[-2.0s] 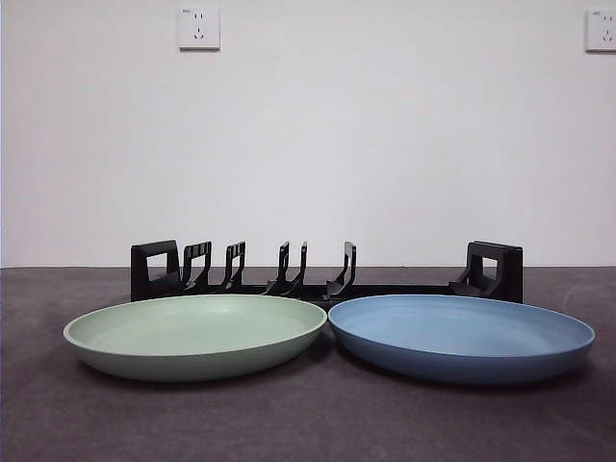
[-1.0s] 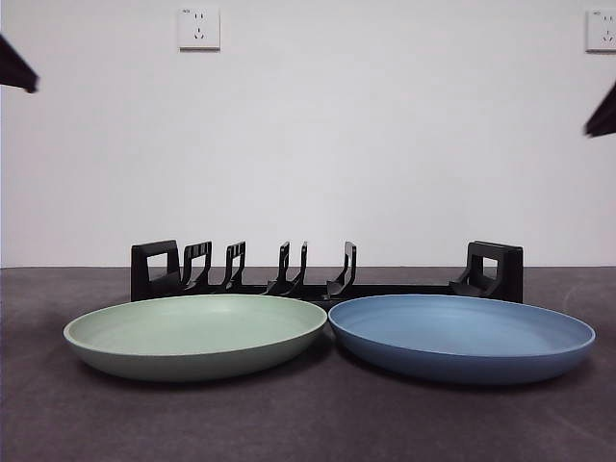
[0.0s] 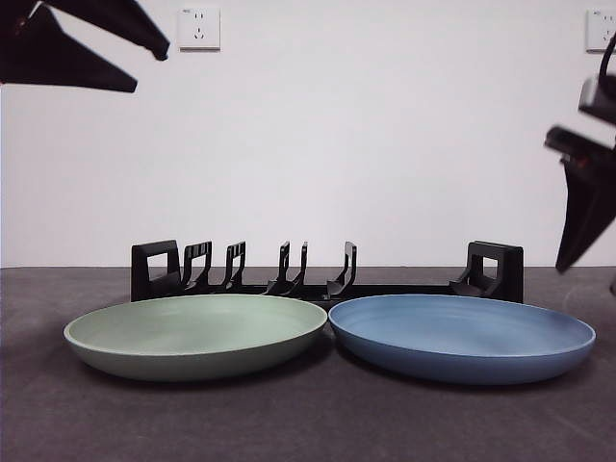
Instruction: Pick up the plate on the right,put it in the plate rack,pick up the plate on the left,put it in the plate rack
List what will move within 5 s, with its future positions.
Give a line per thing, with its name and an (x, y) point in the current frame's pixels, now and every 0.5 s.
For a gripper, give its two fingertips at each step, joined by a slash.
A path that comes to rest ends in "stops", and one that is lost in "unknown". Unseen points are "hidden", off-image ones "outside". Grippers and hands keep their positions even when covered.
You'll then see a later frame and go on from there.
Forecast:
blue plate: (462, 339) (467, 336) (459, 254) (388, 204) (350, 189) (304, 157) (281, 87) (226, 92) (236, 140) (229, 177) (221, 214)
left gripper: (165, 54)/(135, 88) (201, 32)/(161, 59) (309, 82)/(280, 89) (345, 167)/(343, 208) (343, 173)/(337, 197) (343, 137)/(336, 153) outside (240, 13)/(233, 19) (245, 62)/(238, 66) (244, 101)/(236, 106) (245, 134)/(232, 145)
right gripper: (560, 269)/(612, 289) (573, 343)/(593, 344) (565, 259)/(584, 261) (502, 206)/(520, 219) (494, 155)/(508, 176) (513, 43)/(512, 84) (547, 0)/(540, 20) (563, 0)/(554, 5) (561, 0)/(553, 9) (560, 0)/(552, 11) (558, 0)/(552, 15)

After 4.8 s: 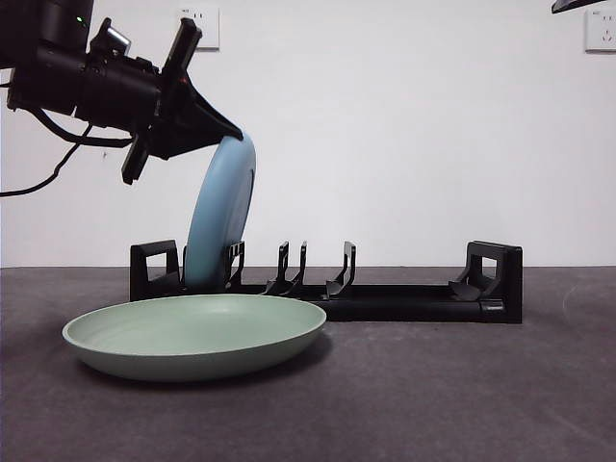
green plate: (195, 337) (195, 337) (195, 337) (195, 337) (195, 337) (195, 331) (231, 328) (296, 214) (316, 157) (335, 153) (354, 156)
left gripper: (243, 136)/(234, 141) (248, 129)/(230, 150) (252, 57)/(231, 92) outside outside outside outside (327, 112)/(304, 148) (334, 146)/(322, 200) (340, 135)/(332, 170) (354, 137)/(345, 164)
right gripper: (560, 0)/(552, 12) (555, 0)/(550, 21) (514, 6)/(527, 54) (373, 165)/(417, 216) (311, 274)/(352, 310) (313, 326)/(333, 337) (360, 327)/(373, 329) (419, 219)/(435, 222) (444, 159)/(462, 167) (467, 130)/(484, 148) (455, 46)/(485, 77)

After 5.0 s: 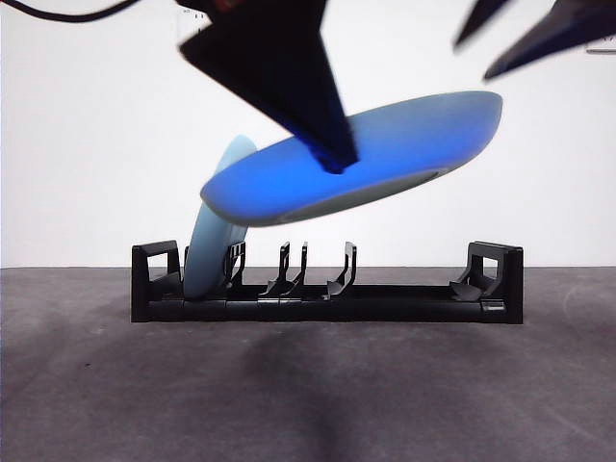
green plate: (351, 159) (419, 90) (386, 36) (345, 99) (329, 135) (327, 143) (329, 173) (332, 202) (336, 215) (341, 222) (342, 222)
left gripper: (349, 141)/(341, 168) (460, 48)/(447, 69) outside (347, 42)/(333, 48) (345, 67)/(330, 73) (345, 82)/(329, 87) (351, 118)/(335, 122) (358, 152)/(341, 155) (364, 166)/(344, 170) (380, 163)/(343, 176) (370, 71)/(334, 82)

